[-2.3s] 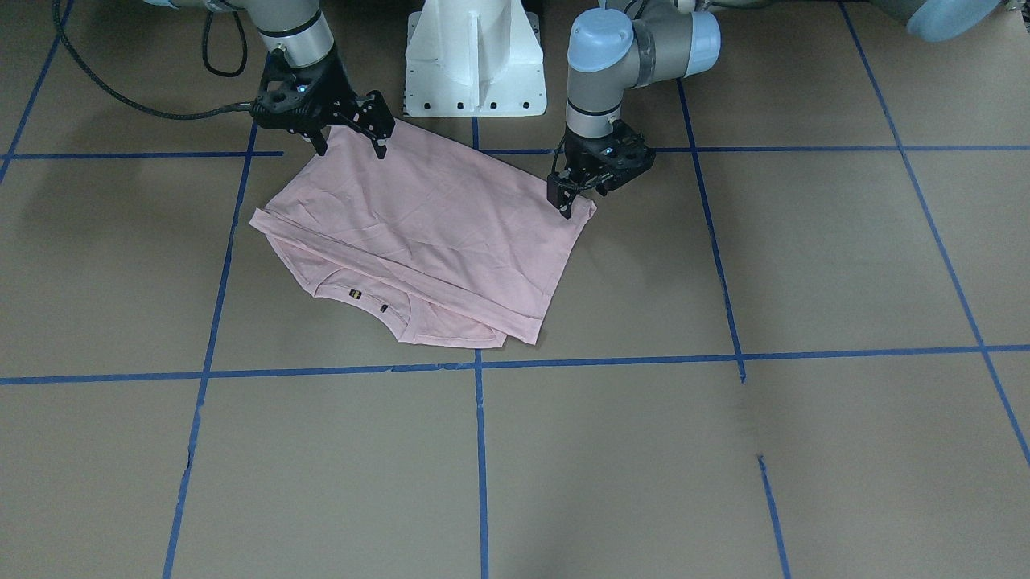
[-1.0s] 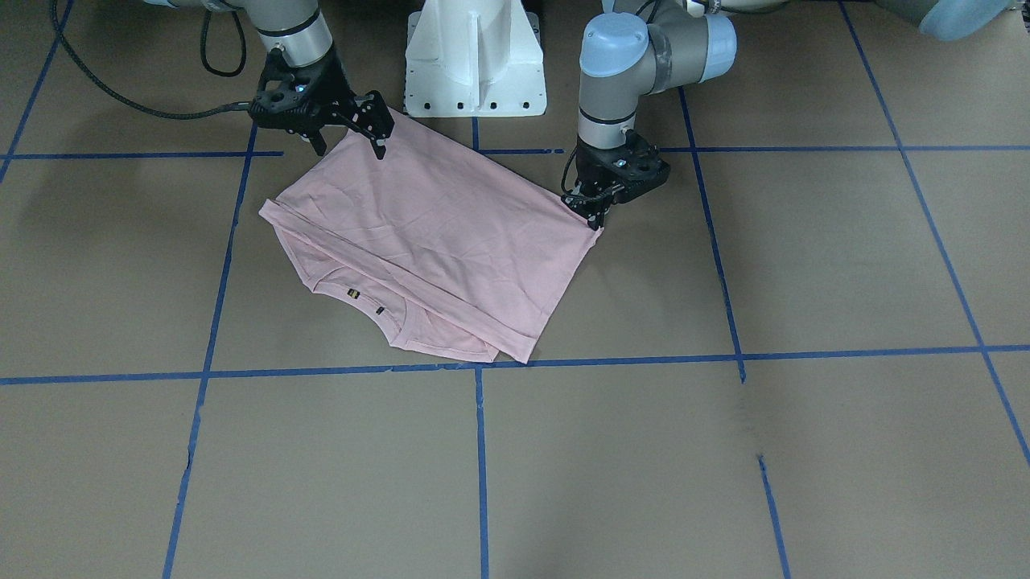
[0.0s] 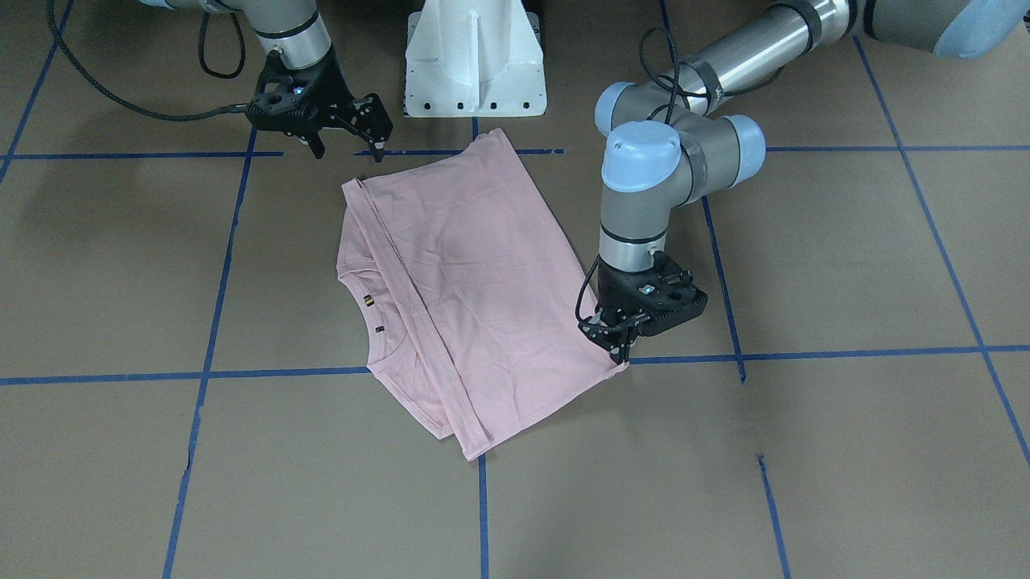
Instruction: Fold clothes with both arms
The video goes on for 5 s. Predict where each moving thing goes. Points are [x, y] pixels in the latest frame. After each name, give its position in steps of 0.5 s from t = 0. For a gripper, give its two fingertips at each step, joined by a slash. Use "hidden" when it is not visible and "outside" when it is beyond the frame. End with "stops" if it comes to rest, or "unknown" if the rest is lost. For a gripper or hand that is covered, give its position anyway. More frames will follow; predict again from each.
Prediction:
pink T-shirt: [470, 293] [476, 316] [481, 326] stops
robot's left gripper: [618, 359]/[616, 360] [593, 427]/[591, 427] [601, 453]/[592, 455] [620, 416]/[565, 429] [638, 303]/[591, 322] [610, 208]/[572, 234] [580, 169]/[547, 196] [573, 164]/[542, 190] [576, 170]/[546, 194] [575, 169]/[546, 192] [567, 174]/[549, 189]
robot's right gripper: [381, 162]/[326, 160] [376, 171]/[320, 168] [373, 179]/[318, 175] [374, 184]/[319, 179] [377, 185]/[321, 180] [385, 182]/[329, 179] stops

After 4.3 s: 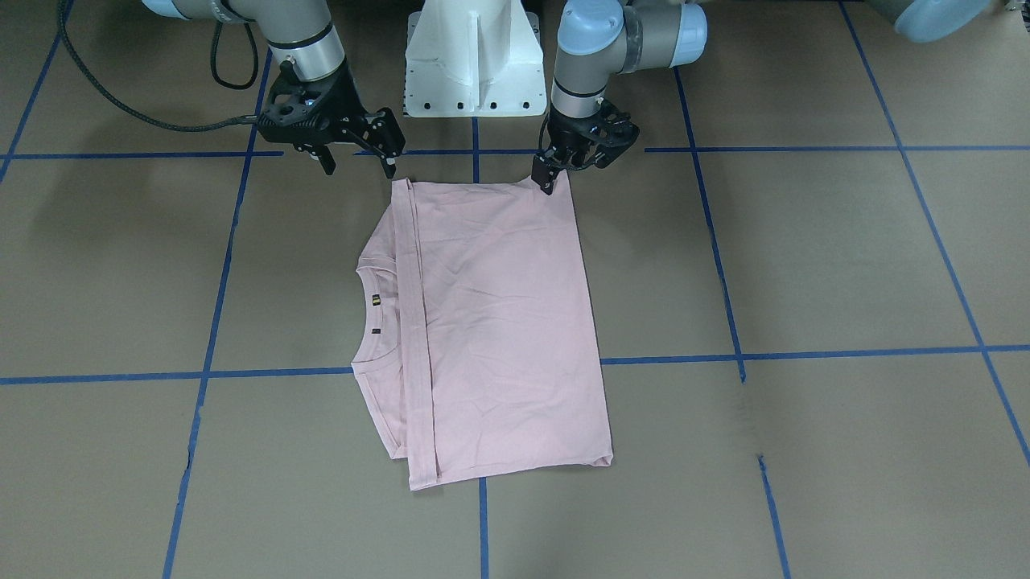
pink T-shirt: [484, 328] [484, 328] [484, 328] [484, 328] [484, 328] [484, 328] [484, 328] [483, 327] [481, 326] [480, 323] [485, 291]
robot's left gripper: [575, 169]/[547, 193] [571, 171]/[547, 190] [559, 181]/[556, 182] [555, 176]/[554, 177] [557, 173]/[556, 173] [558, 175]/[558, 175] [559, 176]/[558, 177] [560, 178]/[559, 178] [561, 179]/[560, 180] [562, 180]/[561, 180] [556, 165]/[555, 165]
robot's right gripper: [393, 178]/[337, 176] [393, 178]/[337, 176] [392, 180]/[335, 178] [391, 187]/[336, 183] [410, 198]/[360, 187] [431, 214]/[384, 197] [429, 214]/[384, 197] [425, 215]/[385, 199] [411, 212]/[398, 207] [409, 208]/[406, 207] [416, 193]/[413, 192]

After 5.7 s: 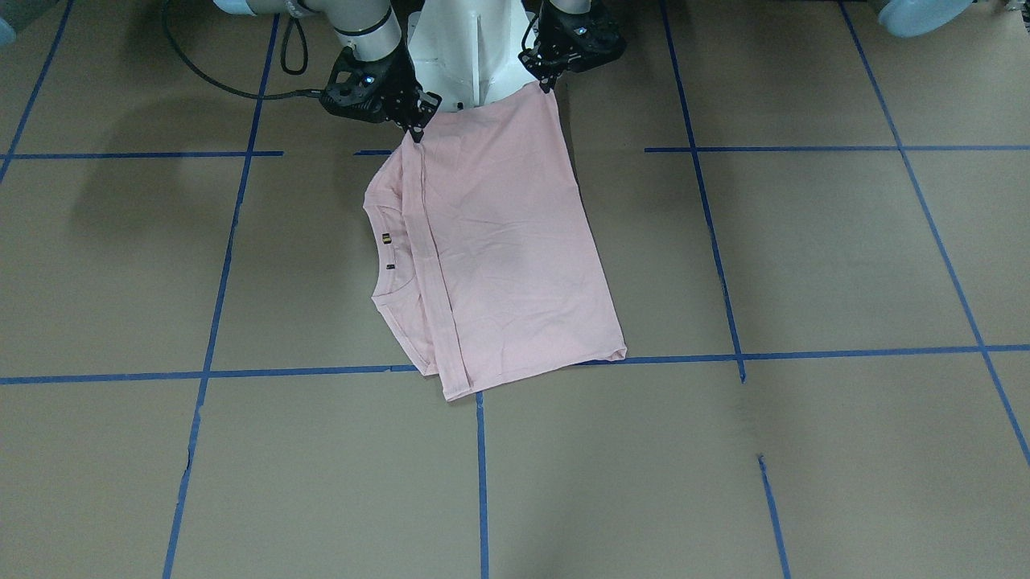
pink T-shirt: [492, 246] [494, 246] [494, 251] [495, 258] [495, 270] [493, 302] [491, 333] stops
robot's left gripper: [546, 93]/[545, 93] [550, 94]/[550, 94] [568, 133]/[568, 134] [568, 145]/[567, 145] [567, 153]/[566, 154] [592, 244]/[590, 245] [643, 325]/[615, 340] [660, 328]/[614, 349] [717, 337]/[664, 351] [947, 339]/[877, 337] outside
robot's right gripper: [421, 145]/[418, 144] [426, 125]/[423, 124] [423, 145]/[419, 144] [430, 177]/[427, 177] [430, 195]/[427, 195] [443, 294]/[439, 294] [453, 392]/[445, 391] [461, 432]/[410, 420] [394, 457]/[324, 448] [138, 387]/[50, 395] outside

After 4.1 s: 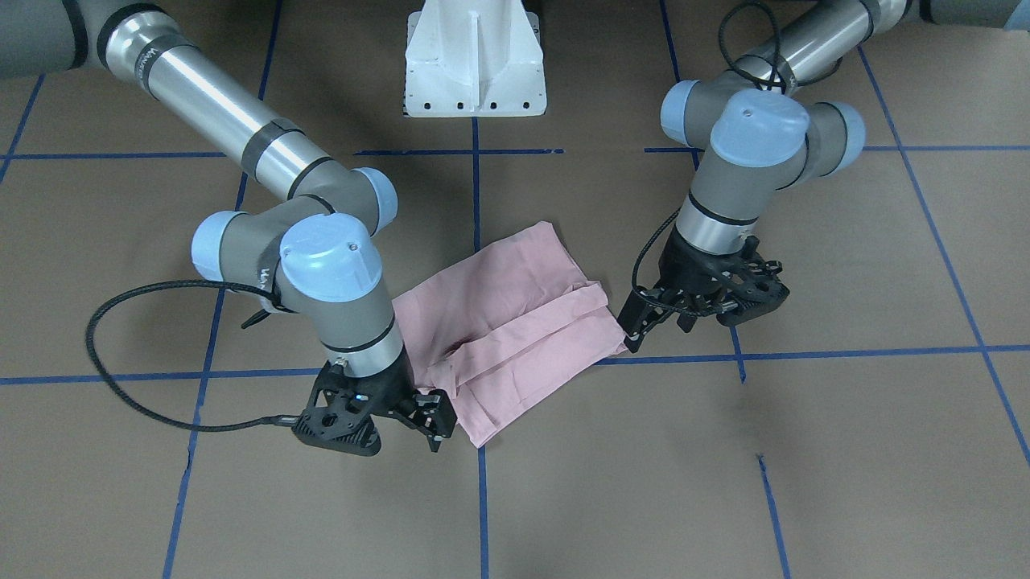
robot's left gripper: [738, 339]/[683, 351] [988, 335]/[914, 330] outside outside outside outside outside outside outside outside outside
robot's right gripper: [369, 457]/[297, 449] [100, 368]/[10, 377] outside outside outside outside outside outside outside stops

